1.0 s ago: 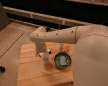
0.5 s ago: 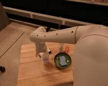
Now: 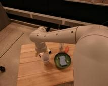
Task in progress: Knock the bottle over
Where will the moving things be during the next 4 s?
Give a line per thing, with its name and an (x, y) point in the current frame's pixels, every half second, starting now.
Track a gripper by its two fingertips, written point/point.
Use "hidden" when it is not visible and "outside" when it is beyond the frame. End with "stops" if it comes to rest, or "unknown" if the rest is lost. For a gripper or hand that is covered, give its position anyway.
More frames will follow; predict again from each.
robot's right gripper: (38, 57)/(48, 55) (38, 57)/(48, 56) (38, 57)/(48, 55) (45, 50)/(55, 48) (46, 48)/(56, 46) (52, 52)/(61, 50) (55, 51)/(64, 50) (54, 50)/(62, 49) (52, 48)/(59, 45)

